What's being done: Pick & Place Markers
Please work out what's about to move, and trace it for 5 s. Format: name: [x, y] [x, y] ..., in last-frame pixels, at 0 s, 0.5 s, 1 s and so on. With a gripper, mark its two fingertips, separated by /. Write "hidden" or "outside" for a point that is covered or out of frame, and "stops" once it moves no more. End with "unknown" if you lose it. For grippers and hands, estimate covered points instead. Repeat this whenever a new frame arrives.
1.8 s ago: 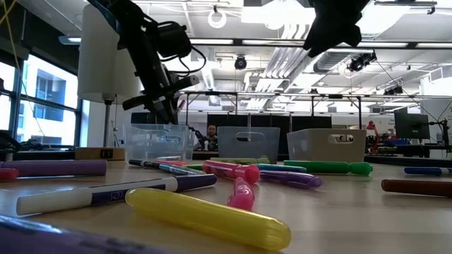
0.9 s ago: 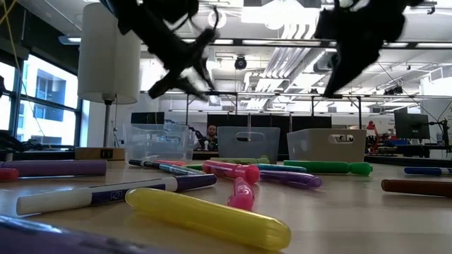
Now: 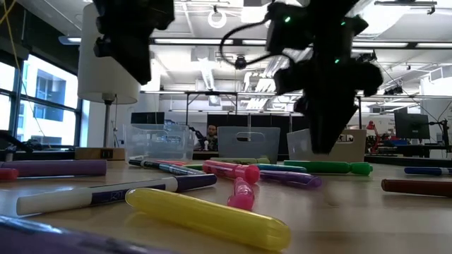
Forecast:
green marker: [328, 167] [328, 167] [273, 71] hidden hidden hidden hidden hidden hidden hidden hidden
robot's left gripper: [144, 84]/[147, 81] [108, 97]/[109, 94] [113, 87]/[113, 84] [116, 84]/[116, 81] [113, 84]/[112, 81] [116, 84]/[115, 81] [115, 84]/[114, 80] [134, 51]/[134, 46] [45, 84]/[40, 81] outside outside
robot's right gripper: [322, 156]/[316, 155] [325, 180]/[323, 179] [260, 72]/[262, 74] [231, 105]/[234, 106] [236, 117]/[248, 120] [244, 45]/[250, 52] [275, 40]/[277, 43] [325, 75]/[325, 75] [372, 62]/[372, 62] [375, 62]/[375, 62] [367, 61]/[367, 61]

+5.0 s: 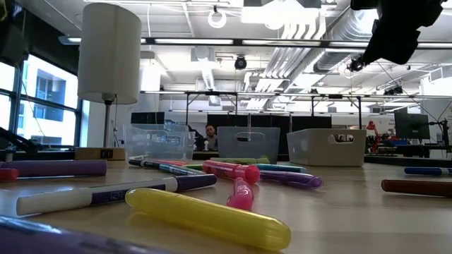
white marker with red cap: [6, 174] [6, 174] hidden [97, 28] [161, 86] [167, 113] [159, 133] [151, 153] [150, 157] stops
robot's left gripper: outside outside outside [97, 37]/[97, 34] [175, 98]/[176, 98] [167, 123]/[168, 122] [165, 124]/[173, 123] [191, 102]/[202, 96] [147, 89]/[155, 79] [85, 139]/[84, 139] [84, 122]/[84, 122]
robot's right gripper: [367, 61]/[367, 61] [362, 61]/[362, 61] [364, 60]/[364, 60] [371, 56]/[371, 56] [360, 58]/[360, 58] [337, 65]/[337, 65] [337, 65]/[337, 65] [353, 64]/[353, 64] [350, 63]/[350, 63] [317, 51]/[317, 51] [273, 113]/[273, 113]

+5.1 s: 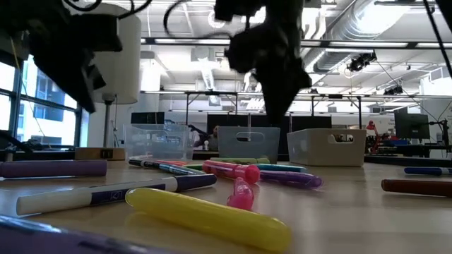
teal pen: [275, 168] [275, 168] [275, 139] [285, 80] [309, 76] [325, 120] hidden hidden hidden hidden hidden
robot's left gripper: [89, 111]/[89, 111] [92, 98]/[92, 98] [90, 99]/[90, 99] [91, 100]/[91, 100] [107, 93]/[107, 93] [127, 89]/[127, 88] [126, 91]/[128, 82] [117, 110]/[116, 108] [81, 150]/[77, 150] [76, 155]/[70, 158] [82, 168]/[79, 173]
robot's right gripper: [275, 127]/[277, 128] [277, 165]/[281, 164] [278, 171]/[279, 170] [279, 59]/[280, 60] [309, 89]/[310, 90] [327, 130]/[329, 131] [324, 125]/[329, 126] [321, 100]/[324, 101] [318, 90]/[319, 90] [326, 72]/[326, 72] [339, 67]/[339, 67]

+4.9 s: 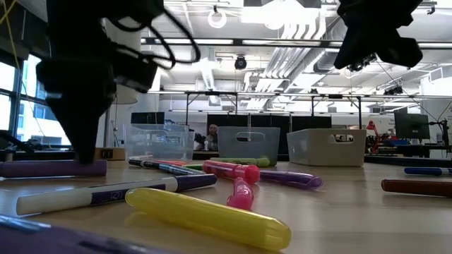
thick lavender marker: [51, 169] [51, 169] [94, 150] [230, 39] [275, 9] [254, 53] hidden hidden hidden hidden hidden
robot's left gripper: [87, 160]/[86, 163] [67, 190]/[68, 196] [129, 150]/[134, 151] [252, 28]/[258, 24] outside [254, 45]/[258, 42] [246, 111]/[250, 109] [245, 117]/[256, 112] [252, 58]/[254, 56] [204, 100]/[204, 100] [128, 89]/[128, 89]
robot's right gripper: [337, 68]/[337, 68] [346, 67]/[346, 67] [345, 68]/[345, 69] [320, 7]/[313, 21] outside outside/[280, 5] [280, 30]/[283, 41] [283, 37]/[286, 49] [307, 54]/[308, 65] [380, 98]/[376, 101] [424, 144]/[411, 141]

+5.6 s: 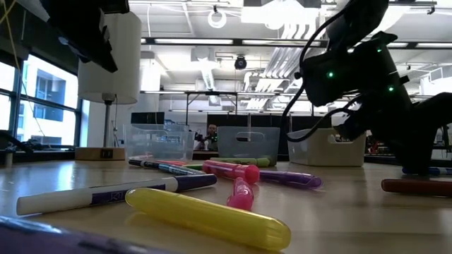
white marker with blue cap: [435, 171] [397, 143] [301, 51] [274, 16] [258, 20] [245, 35] [231, 50] [190, 88] [166, 135] [162, 154] [162, 154]
robot's left gripper: [116, 70]/[116, 70] [149, 60]/[149, 59] [219, 21]/[223, 3] outside [272, 3]/outside [272, 3]/outside [241, 48]/[243, 46] [186, 101]/[187, 101] [164, 110]/[171, 110] [190, 87]/[194, 86] [197, 58]/[197, 57]
robot's right gripper: [423, 180]/[413, 176] [382, 147]/[381, 147] outside outside outside outside [290, 2]/[287, 14] [299, 47]/[300, 53] [293, 60]/[297, 64] [301, 69]/[305, 72] [333, 82]/[334, 85]

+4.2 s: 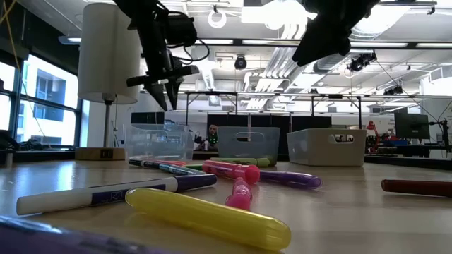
robot's left gripper: [168, 109]/[175, 108] [200, 73]/[202, 72] [193, 57]/[193, 57] [173, 75]/[173, 74] [141, 96]/[141, 96] [88, 94]/[88, 94] [79, 89]/[79, 89] [79, 89]/[79, 89] [85, 84]/[85, 84] [96, 69]/[96, 69] [132, 69]/[132, 69]
robot's right gripper: [292, 61]/[297, 65] [309, 73]/[312, 77] [341, 79]/[340, 80] [368, 65]/[367, 65] [400, 89]/[400, 89] outside outside outside outside outside [312, 29]/[314, 33]

